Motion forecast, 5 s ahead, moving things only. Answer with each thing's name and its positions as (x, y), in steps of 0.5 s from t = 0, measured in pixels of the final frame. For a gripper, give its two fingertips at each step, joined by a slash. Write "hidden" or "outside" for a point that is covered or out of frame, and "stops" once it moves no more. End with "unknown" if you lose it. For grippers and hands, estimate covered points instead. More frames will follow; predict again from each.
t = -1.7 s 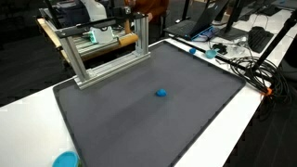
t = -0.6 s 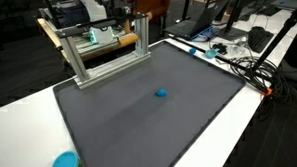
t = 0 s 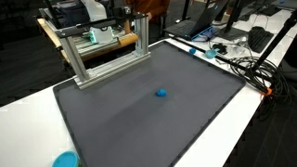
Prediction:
gripper: outside outside (115, 3)/outside (115, 3)/outside (115, 4)/(132, 1) (116, 9)/(133, 5) (118, 9)/(135, 6) (119, 9)/(135, 7) (120, 11)/(134, 9) (118, 11)/(134, 9) (118, 12)/(132, 10)

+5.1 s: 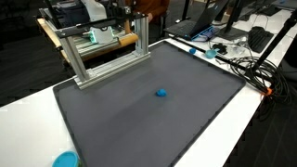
wooden roller with handle: (128, 33) (128, 33) (128, 33) (128, 33) (128, 33) (129, 33) (129, 33) (129, 33) (133, 32) (139, 38) (144, 61)
gripper: (118, 12)/(132, 11) (118, 13)/(132, 11) (121, 13)/(130, 12) (121, 13)/(131, 12) (120, 12)/(132, 12) (122, 12)/(131, 12) (121, 12)/(131, 11) (121, 12)/(129, 11) (125, 7)/(133, 6) (128, 2)/(139, 1) (136, 37)/(148, 35)

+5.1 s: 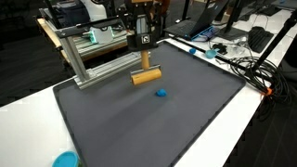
wooden roller with handle: (146, 68) (147, 71) (156, 78) (159, 79) (161, 81) (161, 82) (161, 82) (161, 81) (162, 79) (162, 82) (165, 81)
gripper: (137, 42)/(149, 40) (139, 47)/(150, 45) (152, 56)/(161, 53) (161, 56)/(169, 53) (159, 59)/(167, 57) (157, 62)/(166, 59) (158, 62)/(166, 60) (161, 55)/(170, 52) (159, 57)/(168, 55) (159, 61)/(168, 58) (162, 59)/(171, 57)

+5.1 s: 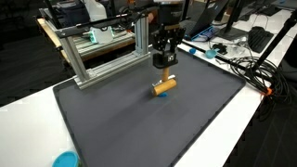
gripper: (162, 60)/(171, 57) (162, 63)/(171, 60) (160, 64)/(169, 61) (158, 65)/(167, 63) (160, 64)/(168, 61) (165, 59)/(173, 57) (161, 62)/(170, 60) (162, 64)/(171, 62) (165, 64)/(175, 61) (162, 65)/(172, 62) (160, 67)/(170, 64)

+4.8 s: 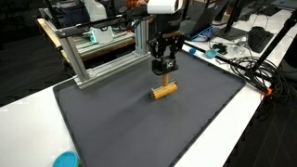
wooden roller with handle: (165, 85) (163, 86) (163, 87) (162, 89) (160, 85) (156, 82) (162, 80) (165, 74) (163, 78) (160, 82) (160, 83)
gripper: (161, 66)/(171, 63) (159, 67)/(169, 64) (158, 67)/(167, 64) (158, 71)/(168, 68) (157, 67)/(166, 64) (154, 67)/(163, 65) (163, 62)/(171, 59) (165, 53)/(173, 50) (162, 55)/(170, 52) (160, 65)/(168, 62) (163, 61)/(172, 58)

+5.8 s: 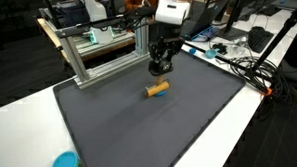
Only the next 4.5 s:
wooden roller with handle: (159, 84) (160, 85) (160, 86) (160, 86) (160, 86) (160, 85) (161, 85) (163, 86) (165, 87) (167, 88)
gripper: (158, 67)/(167, 65) (159, 68)/(168, 65) (160, 69)/(168, 66) (158, 71)/(167, 67) (159, 70)/(167, 66) (160, 69)/(168, 66) (161, 70)/(169, 66) (162, 70)/(170, 66) (165, 71)/(173, 67) (166, 71)/(174, 67)

